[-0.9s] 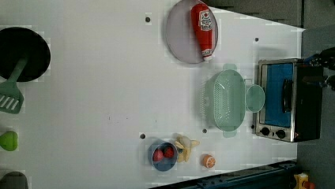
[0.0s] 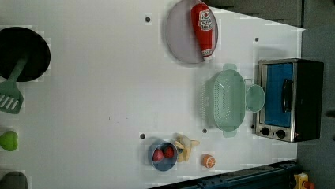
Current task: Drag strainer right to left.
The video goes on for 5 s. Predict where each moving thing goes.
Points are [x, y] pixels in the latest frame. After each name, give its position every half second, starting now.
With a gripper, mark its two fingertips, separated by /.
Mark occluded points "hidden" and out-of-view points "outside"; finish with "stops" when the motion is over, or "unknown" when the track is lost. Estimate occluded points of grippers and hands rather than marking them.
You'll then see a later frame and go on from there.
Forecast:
green oval strainer: [226, 100] [226, 100] [226, 100] [224, 101] [224, 101] [217, 101] [201, 105] [181, 104] [164, 103] [151, 105] [140, 105]
black robot gripper: outside [232, 111]/[243, 133] [221, 102]/[230, 124] [215, 96]/[219, 118] [212, 91]/[213, 114] [205, 90]/[207, 113] [185, 92]/[188, 116] [164, 92]/[166, 117] [144, 92]/[147, 118] [129, 93]/[134, 120] [118, 91]/[122, 119]

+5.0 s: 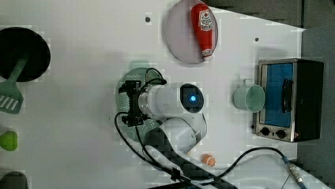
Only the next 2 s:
green oval strainer: [141, 104] [130, 107] [126, 108] stops
black robot gripper: [119, 91]/[123, 119] [106, 95]/[111, 123] [120, 91]/[127, 119] [189, 72]/[198, 101] [297, 43]/[298, 76]

